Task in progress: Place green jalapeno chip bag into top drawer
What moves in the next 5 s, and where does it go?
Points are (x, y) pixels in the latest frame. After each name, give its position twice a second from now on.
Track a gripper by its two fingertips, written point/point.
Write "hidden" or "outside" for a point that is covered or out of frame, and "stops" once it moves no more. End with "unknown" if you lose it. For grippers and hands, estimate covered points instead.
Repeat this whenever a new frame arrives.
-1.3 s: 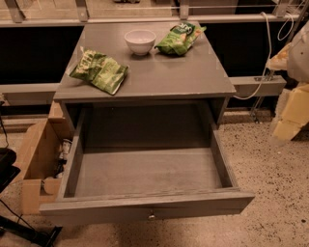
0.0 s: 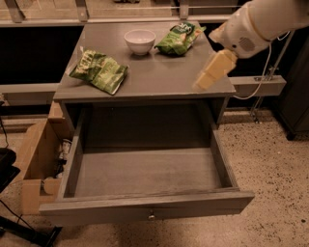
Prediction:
robot gripper with yellow fingers: (196, 89)/(210, 36) (177, 82)/(192, 32) (157, 74)/(174, 29) (135, 68)/(154, 28) (106, 66)/(126, 30) (100, 72)/(116, 41) (94, 79)/(105, 52) (91, 82)/(97, 64) (91, 80)/(95, 69) stops

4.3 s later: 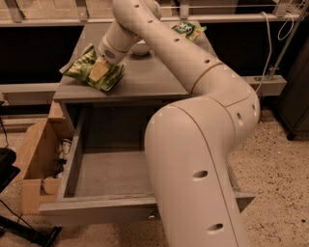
green jalapeno chip bag: (94, 70) (94, 70) (114, 67) (145, 60) (166, 84) (171, 119) (161, 133) (156, 138) (153, 149) (150, 160) (150, 160)
robot gripper with yellow fingers: (91, 80)/(95, 69) (92, 79)/(95, 69) (113, 74)/(116, 64) (144, 65)/(147, 55) (165, 87)/(168, 77) (170, 123)/(174, 112) (161, 137)/(165, 127) (156, 141)/(161, 132) (153, 147)/(161, 129) (150, 156)/(165, 122) (160, 148)/(174, 103)

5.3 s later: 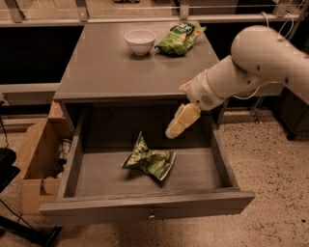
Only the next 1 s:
robot gripper with yellow fingers: (168, 136)/(179, 88) (199, 119)/(198, 64) (245, 119)/(236, 47)

